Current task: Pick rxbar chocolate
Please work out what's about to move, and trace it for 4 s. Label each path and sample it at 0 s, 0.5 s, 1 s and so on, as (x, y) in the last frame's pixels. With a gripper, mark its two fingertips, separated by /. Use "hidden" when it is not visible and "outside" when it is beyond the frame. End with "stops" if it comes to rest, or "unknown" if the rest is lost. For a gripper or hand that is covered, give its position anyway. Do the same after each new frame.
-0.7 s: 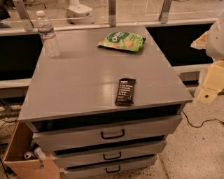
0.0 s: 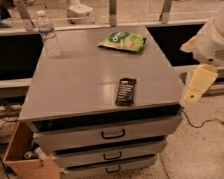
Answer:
black rxbar chocolate bar: (126, 92) (126, 92) (126, 92) (126, 92) (124, 93) (122, 94) (121, 91) (120, 82) (120, 65)
robot gripper: (183, 104)/(181, 49) (163, 103)/(163, 54) (142, 103)/(146, 60) (125, 103)/(131, 68) (118, 100)/(123, 78) (117, 100)/(120, 82) (115, 96)/(118, 80) (114, 87)/(117, 70) (116, 70)/(119, 55)

